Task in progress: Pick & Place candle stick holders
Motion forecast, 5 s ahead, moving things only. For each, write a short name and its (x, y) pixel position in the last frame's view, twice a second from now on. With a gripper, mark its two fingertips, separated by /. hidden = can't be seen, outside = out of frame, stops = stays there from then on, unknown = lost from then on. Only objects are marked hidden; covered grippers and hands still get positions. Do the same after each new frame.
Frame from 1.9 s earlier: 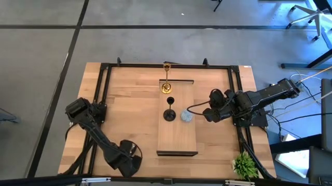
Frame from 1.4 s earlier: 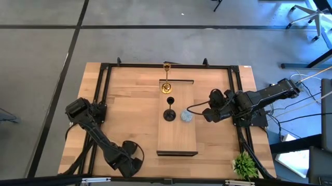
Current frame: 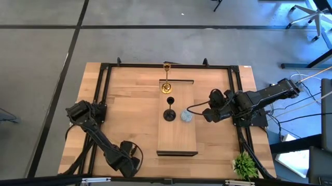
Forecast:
purple glittery round candle holder: hidden hidden hidden (140, 128) (149, 133) (155, 136) (159, 136) (164, 135) (165, 134) (166, 137) (168, 141)
robot's left gripper: (119, 155)/(129, 161) (120, 153)/(129, 158) (126, 140)/(134, 147) (138, 122)/(144, 132) (150, 127)/(153, 139) (156, 130)/(159, 143) (162, 129)/(164, 141) (167, 129)/(167, 142) (168, 127)/(169, 140) (162, 129)/(164, 145) (142, 119)/(149, 134)
robot's right gripper: (209, 104)/(209, 103) (209, 106)/(210, 105) (208, 109)/(208, 109) (198, 121)/(198, 121) (166, 142)/(170, 139) (161, 137)/(166, 136) (161, 135)/(166, 134) (162, 135)/(167, 134) (162, 134)/(167, 133) (164, 136)/(167, 135) (163, 143)/(164, 141)

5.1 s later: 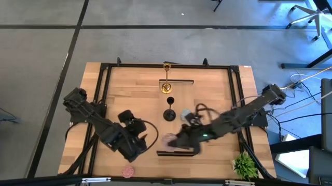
purple glittery round candle holder: (169, 142) (192, 120) (214, 98) (219, 91) (205, 91) (195, 91) (193, 91) stops
robot's left gripper: (140, 120)/(146, 134) (137, 122)/(145, 135) (138, 124)/(146, 136) (137, 124)/(146, 136) (139, 121)/(149, 130) (138, 123)/(150, 131) (140, 120)/(151, 128) stops
robot's right gripper: (168, 146)/(168, 143) (206, 123)/(207, 122) (219, 93)/(223, 94) (217, 92)/(221, 92) (201, 94)/(204, 94) (195, 87)/(197, 89) (190, 91)/(192, 93) (188, 92)/(191, 94) (188, 92)/(191, 95) (188, 91)/(191, 95) (190, 94)/(194, 97)

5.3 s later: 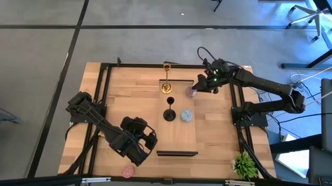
robot's left gripper: (143, 122)/(154, 130) (142, 123)/(153, 132) (142, 123)/(153, 132) (136, 122)/(147, 131) (132, 123)/(142, 133) (135, 128)/(141, 140) (136, 135)/(146, 143) (125, 150)/(139, 152) (111, 151)/(124, 152) (115, 144)/(126, 147) (118, 138)/(118, 149)
robot's right gripper: (192, 89)/(196, 91) (190, 90)/(194, 92) (188, 88)/(193, 91) (188, 88)/(192, 90) (192, 90)/(192, 92) (198, 111)/(194, 110) (200, 140)/(198, 137) (202, 142)/(201, 137) (205, 145)/(204, 140) (206, 146)/(206, 141) (205, 144)/(205, 138)

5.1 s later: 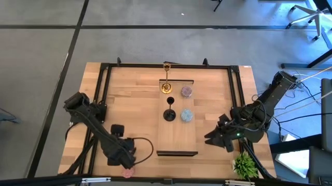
tall gold candlestick holder: (117, 144) (117, 144) (117, 144) (117, 144) (118, 144) (119, 144) (119, 146) (119, 151) (119, 155) (118, 157) (118, 158)
robot's left gripper: (117, 138)/(116, 149) (112, 140)/(111, 151) (109, 135)/(108, 145) (110, 137)/(109, 147) (111, 141)/(111, 145) (110, 146)/(110, 147) (111, 150)/(111, 151) (110, 149)/(110, 149) (111, 152)/(111, 152) (110, 159)/(109, 163) (113, 157)/(111, 164)
robot's right gripper: (205, 143)/(205, 137) (204, 139)/(204, 134) (203, 134)/(203, 130) (203, 133)/(203, 129) (203, 132)/(203, 128) (203, 132)/(203, 128) (203, 132)/(203, 128) (203, 131)/(203, 128) (202, 130)/(202, 126) stops

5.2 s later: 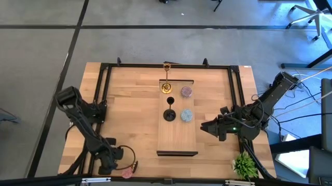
tall gold candlestick holder: (118, 159) (118, 157) (118, 157) (117, 157) (117, 156) (125, 159) (138, 170) (143, 174) (149, 164) (153, 160) (154, 160)
robot's left gripper: (111, 158)/(110, 163) (110, 158)/(110, 159) (110, 158)/(110, 159) (110, 158)/(110, 159) (108, 156)/(108, 157) (115, 164)/(115, 165) (130, 182)/(129, 183) (133, 179)/(132, 179) (141, 169)/(141, 169) (147, 165)/(147, 165) (149, 163)/(149, 163)
robot's right gripper: (200, 128)/(201, 125) (200, 129)/(201, 125) (200, 129)/(201, 125) (200, 129)/(201, 125) (200, 128)/(202, 125) (199, 128)/(197, 124) (192, 138)/(187, 132) (173, 156)/(173, 148) (165, 160)/(165, 152) (166, 165)/(166, 158) (168, 171)/(168, 164)

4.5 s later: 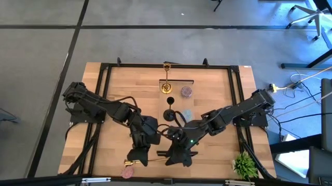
tall gold candlestick holder: (153, 160) (154, 160) (154, 160) (149, 166) (144, 171) (142, 176) (139, 180) (139, 177) (139, 173) (139, 168) (149, 157)
robot's left gripper: (147, 165)/(147, 165) (149, 163)/(149, 163) (147, 164)/(147, 165) (145, 166)/(144, 166) (131, 178)/(131, 178) (133, 182)/(133, 182) (133, 180)/(133, 181) (136, 169)/(135, 169) (149, 144)/(149, 144) (138, 172)/(138, 172) (148, 164)/(148, 164)
robot's right gripper: (166, 165)/(166, 158) (168, 171)/(168, 164) (167, 170)/(167, 164) (167, 172)/(167, 166) (167, 175)/(166, 166) (166, 176)/(164, 166) (164, 172)/(163, 162) (162, 143)/(163, 131) (164, 142)/(164, 128) (172, 158)/(171, 140) (174, 165)/(171, 150)

